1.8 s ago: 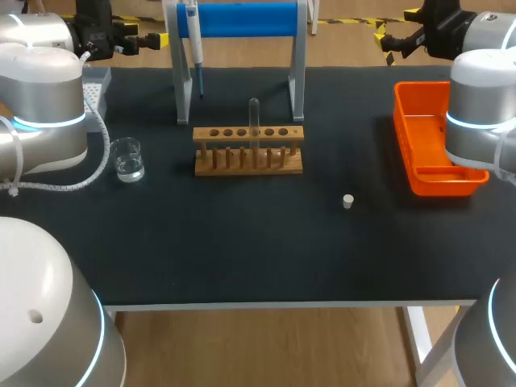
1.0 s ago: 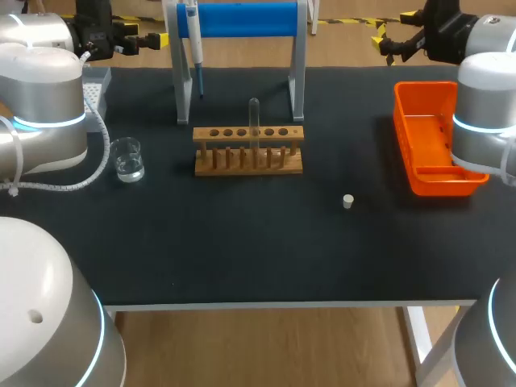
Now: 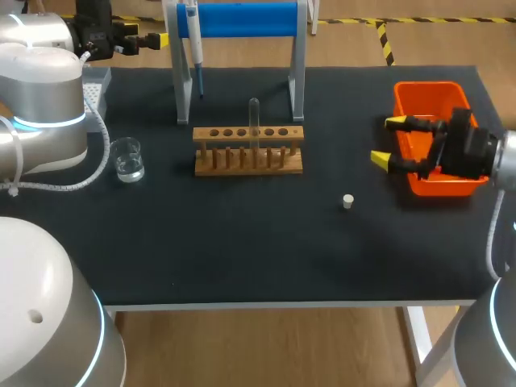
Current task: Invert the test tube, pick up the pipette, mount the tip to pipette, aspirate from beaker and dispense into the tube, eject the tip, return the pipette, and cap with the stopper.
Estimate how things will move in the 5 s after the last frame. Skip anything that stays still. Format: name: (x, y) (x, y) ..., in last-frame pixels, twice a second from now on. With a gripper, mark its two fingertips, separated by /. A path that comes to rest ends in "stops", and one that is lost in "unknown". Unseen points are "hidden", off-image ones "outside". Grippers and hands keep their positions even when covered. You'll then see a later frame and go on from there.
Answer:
robot's left gripper: (139, 28)/(166, 36) (139, 28)/(166, 36) (148, 30)/(174, 41) (188, 91)/(213, 111) (191, 129)/(217, 151) (189, 137)/(214, 160) stops
robot's right gripper: (369, 154)/(381, 125) (356, 168)/(368, 139) (353, 168)/(366, 138) (353, 168)/(366, 138) (353, 168)/(366, 138) (353, 168)/(366, 138) (342, 156)/(354, 127) (315, 138)/(316, 108) (291, 128)/(289, 100) (267, 126)/(265, 98) (256, 130)/(253, 103)

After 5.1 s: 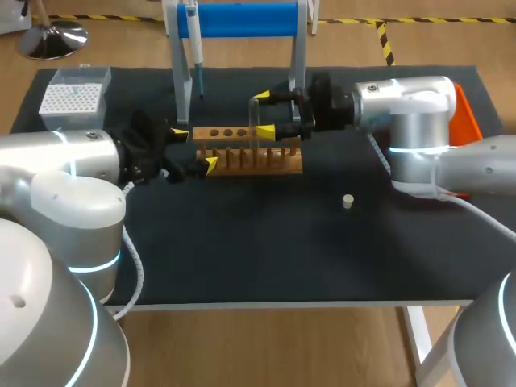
clear glass test tube: (254, 131) (254, 131) (254, 131) (255, 129) (256, 123) (256, 117) (255, 110) (258, 104) (262, 102) (271, 102) (281, 108)
robot's right gripper: (254, 130)/(251, 103) (244, 131)/(241, 105) (241, 127)/(240, 109) (241, 120)/(240, 114) (242, 113)/(242, 107) (242, 105)/(241, 99) (240, 99)/(239, 93) (244, 88)/(243, 82) (246, 89)/(245, 82) (255, 75)/(255, 73) (264, 81)/(264, 83)

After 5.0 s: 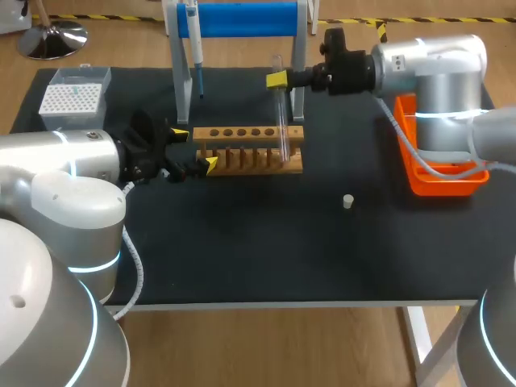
robot's left gripper: (189, 136)/(215, 159) (189, 136)/(215, 159) (189, 136)/(215, 159) (189, 136)/(215, 159) (189, 135)/(215, 158) (190, 117)/(212, 153) (194, 117)/(211, 158) (196, 109)/(209, 148) (211, 104)/(214, 144) (223, 110)/(225, 144) (259, 113)/(256, 148)

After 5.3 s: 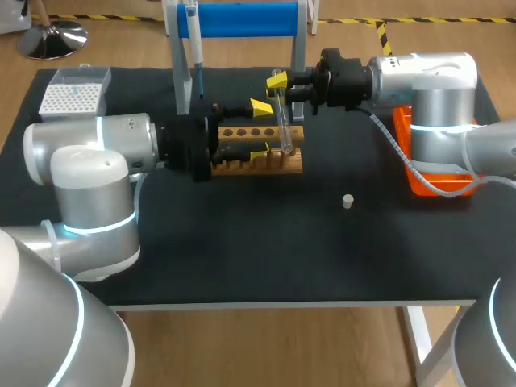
robot's left gripper: (273, 114)/(269, 147) (285, 113)/(281, 146) (302, 113)/(297, 142) (298, 111)/(294, 136) (298, 116)/(295, 135) (297, 122)/(296, 129) stops
robot's right gripper: (264, 85)/(264, 92) (264, 85)/(264, 92) (264, 85)/(264, 92) (264, 85)/(264, 92) (264, 85)/(264, 92) (264, 84)/(264, 91) (265, 76)/(263, 100) (279, 72)/(278, 97) (306, 82)/(307, 88) (308, 98)/(313, 90) (305, 133)/(313, 106)

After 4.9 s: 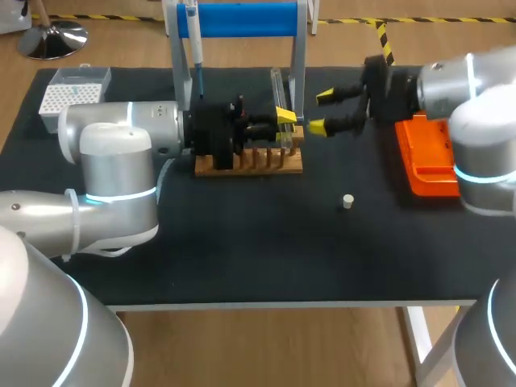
clear glass test tube: (281, 109) (281, 109) (281, 109) (285, 101) (288, 94) (284, 87) (276, 88) (270, 89) (269, 91) (262, 91) (258, 90)
robot's left gripper: (296, 122)/(295, 129) (296, 122)/(295, 129) (296, 122)/(295, 129) (296, 122)/(295, 129) (301, 97)/(301, 107) (293, 82)/(294, 92) (282, 62)/(282, 71) (283, 59)/(284, 66) (281, 64)/(283, 71) (274, 64)/(275, 71) (269, 65)/(270, 71)
robot's right gripper: (307, 125)/(314, 102) (291, 147)/(302, 119) (283, 150)/(294, 124) stops

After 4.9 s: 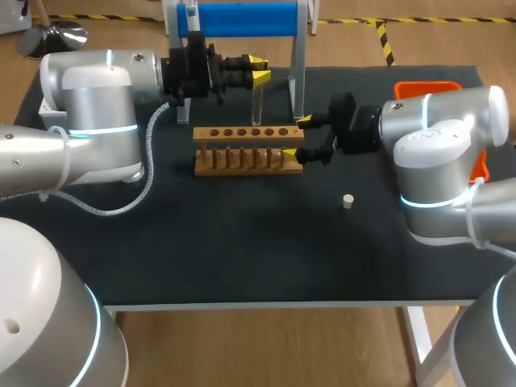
clear glass test tube: (258, 90) (258, 90) (258, 90) (258, 92) (259, 95) (259, 99) (259, 101) (258, 103) (257, 105) stops
robot's left gripper: (269, 65)/(270, 72) (269, 64)/(270, 71) (268, 64)/(270, 71) (269, 68)/(270, 75) (270, 72)/(271, 79) (271, 75)/(272, 82) (269, 77)/(271, 84) (269, 80)/(270, 87) (269, 82)/(270, 88) (269, 85)/(270, 91) (266, 88)/(268, 94)

